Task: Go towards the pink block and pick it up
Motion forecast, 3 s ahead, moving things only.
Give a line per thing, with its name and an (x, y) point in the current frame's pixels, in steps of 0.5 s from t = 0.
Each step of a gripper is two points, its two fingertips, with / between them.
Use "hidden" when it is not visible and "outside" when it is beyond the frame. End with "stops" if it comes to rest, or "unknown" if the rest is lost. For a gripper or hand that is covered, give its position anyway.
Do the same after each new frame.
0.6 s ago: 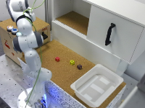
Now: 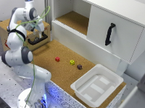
gripper: (41, 34)/(35, 31) (49, 42)/(43, 37) (50, 42)/(44, 38) (52, 45)/(48, 41) (55, 50)/(50, 46) (58, 55)/(53, 52) (60, 58)/(54, 55)

